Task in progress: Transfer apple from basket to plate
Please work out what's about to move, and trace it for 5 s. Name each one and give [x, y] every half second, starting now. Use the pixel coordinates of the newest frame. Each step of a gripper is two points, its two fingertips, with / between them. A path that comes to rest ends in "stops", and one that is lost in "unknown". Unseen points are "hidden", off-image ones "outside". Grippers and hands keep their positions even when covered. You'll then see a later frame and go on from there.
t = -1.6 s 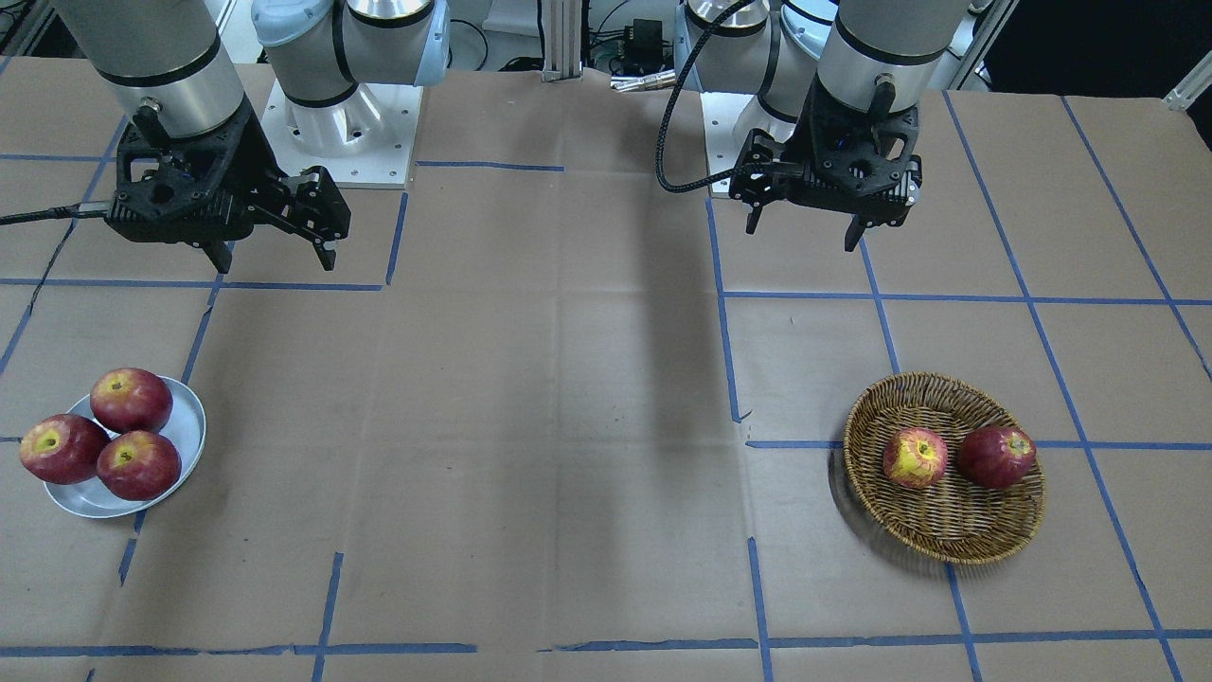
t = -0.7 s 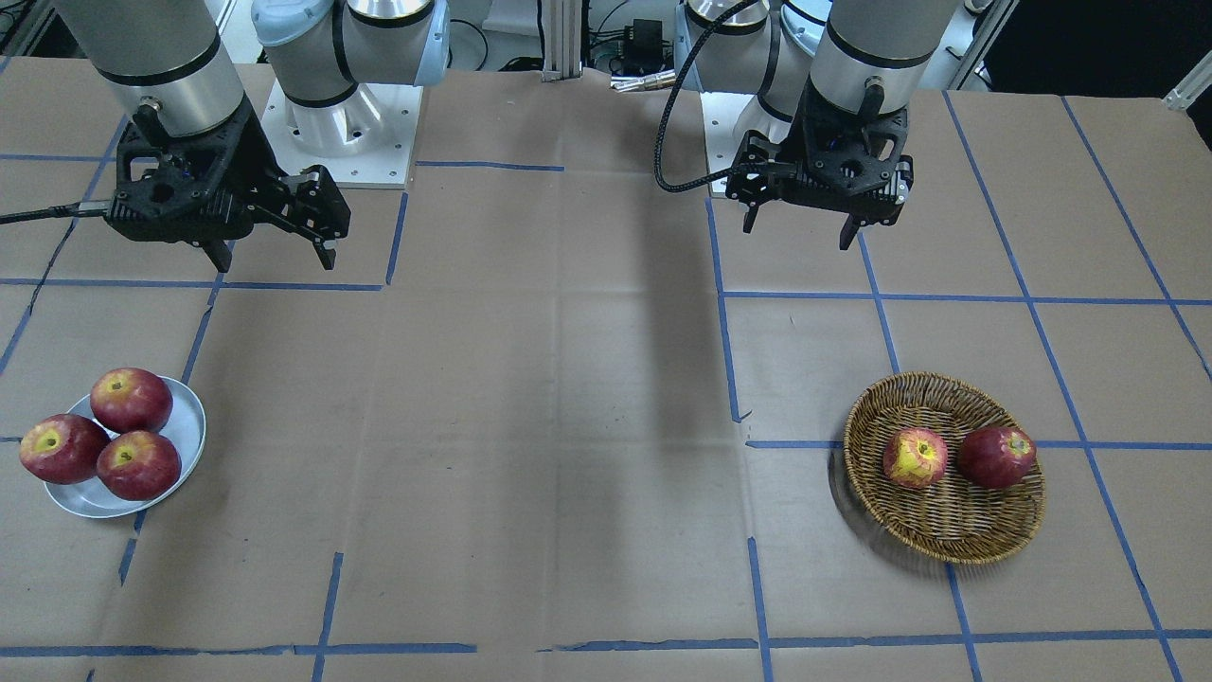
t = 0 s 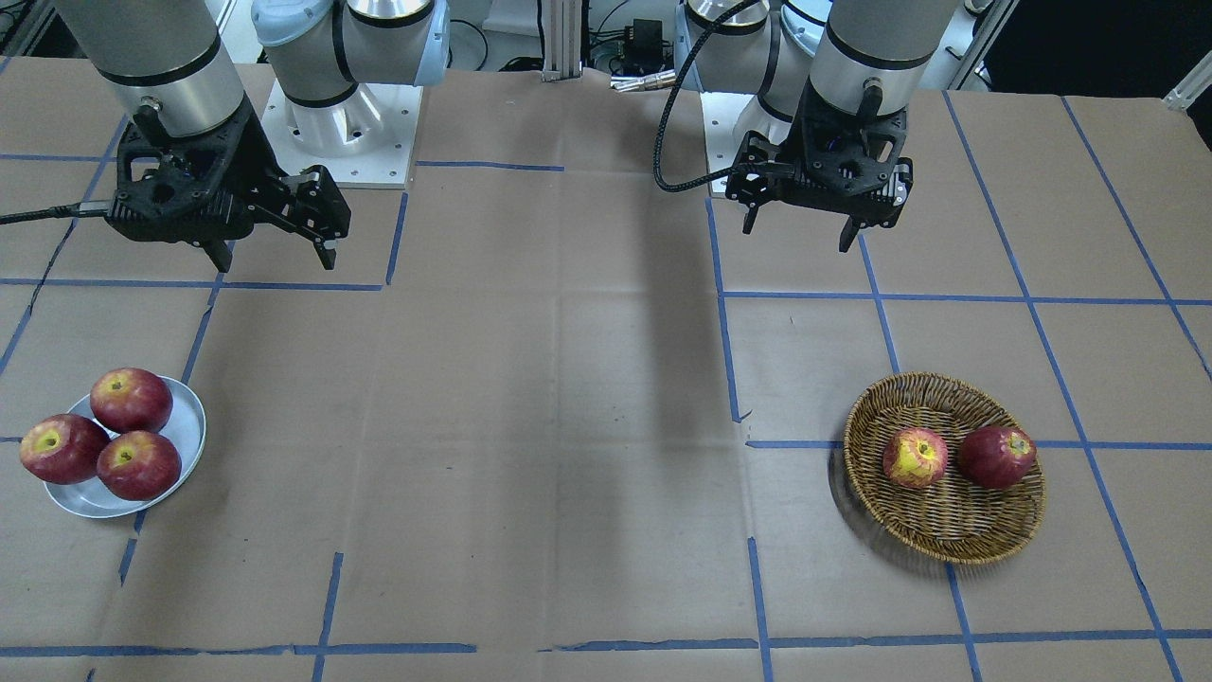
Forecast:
red and yellow apple: [915, 457] [915, 457] [915, 457] [915, 457] [915, 457] [915, 457] [912, 453] [844, 444] [683, 432] [585, 434] [547, 439]
robot's left gripper: [837, 246]/[751, 230] [851, 263]/[765, 244] [919, 343]/[839, 321] [962, 424]/[888, 401] [955, 466]/[886, 444] [934, 473]/[881, 457] [941, 469]/[901, 457] [883, 453]/[837, 443] [691, 437]/[648, 433] [567, 449]/[526, 445] [561, 450]/[523, 445]

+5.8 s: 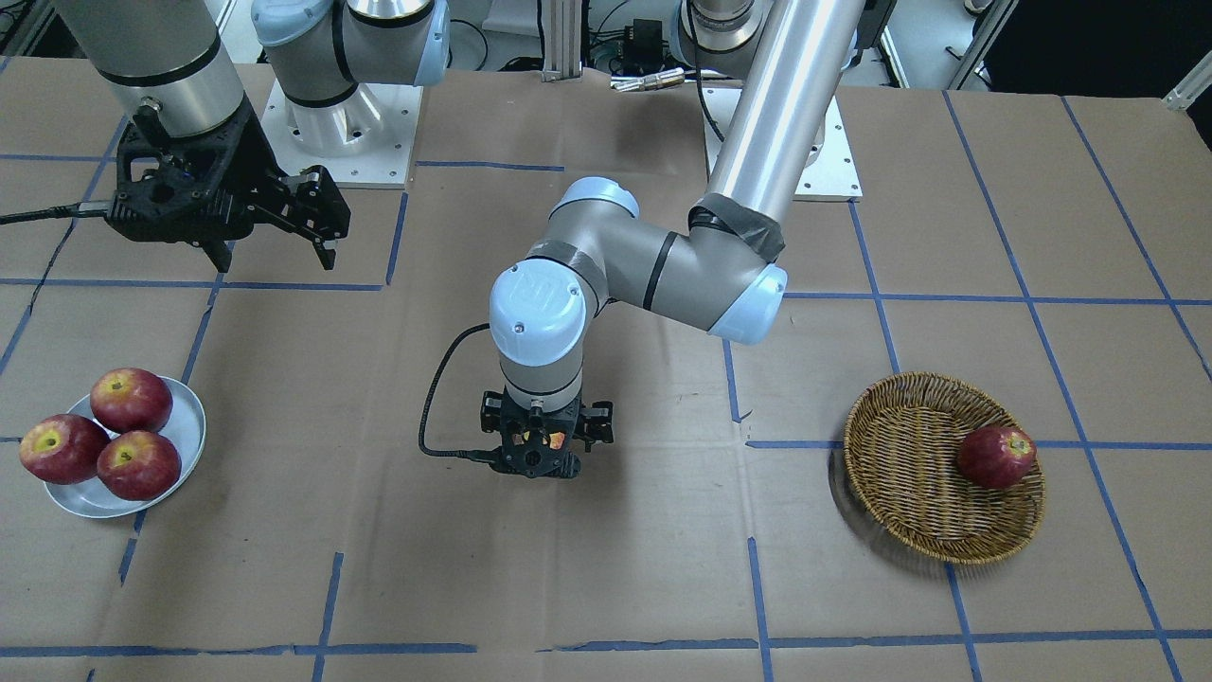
red and yellow apple: [545, 436] [545, 436] [545, 436] [545, 436] [545, 436] [545, 436] [545, 436] [545, 436] [529, 433] [488, 428] [321, 419]
robot's left gripper: [586, 444]/[522, 439] [720, 373]/[637, 369] [879, 286]/[788, 278] [895, 266]/[804, 259] [895, 266]/[804, 258] [895, 269]/[805, 261] [896, 273]/[806, 266] [892, 282]/[803, 274] [889, 286]/[800, 278] stops
robot's right gripper: [327, 261]/[233, 264] [327, 261]/[233, 264] [335, 267]/[240, 270] [434, 319]/[344, 323] [529, 386]/[448, 388] [558, 422]/[482, 421] [575, 439]/[505, 438] [574, 440]/[509, 440] [560, 443]/[520, 442] [494, 430]/[449, 428] [298, 418]/[247, 417]

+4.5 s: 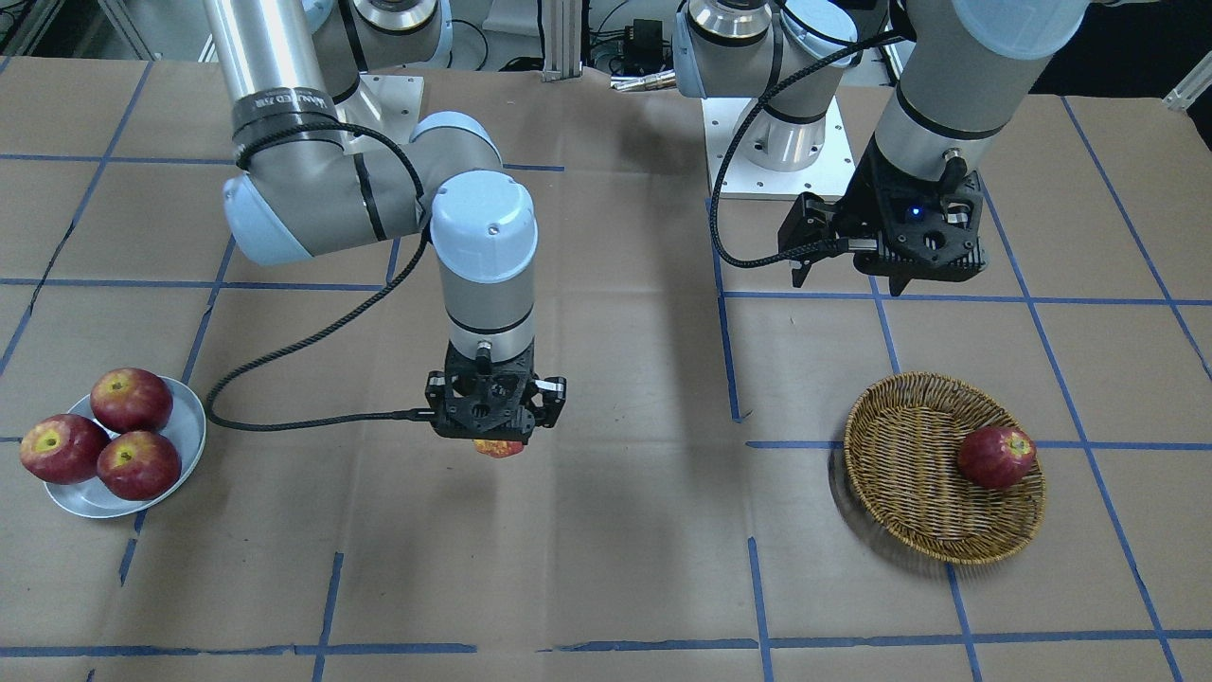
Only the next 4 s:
red and yellow apple: [498, 428] [330, 419] [163, 411] [69, 410] [77, 413] [86, 416] stops
robot's right gripper: [502, 432]/[458, 429] [310, 418]/[260, 417] [127, 408]/[73, 412] [107, 413]/[58, 419] [113, 420]/[65, 426] [108, 415]/[20, 425] [110, 365]/[10, 375] [237, 292]/[138, 297] [302, 278]/[205, 279]

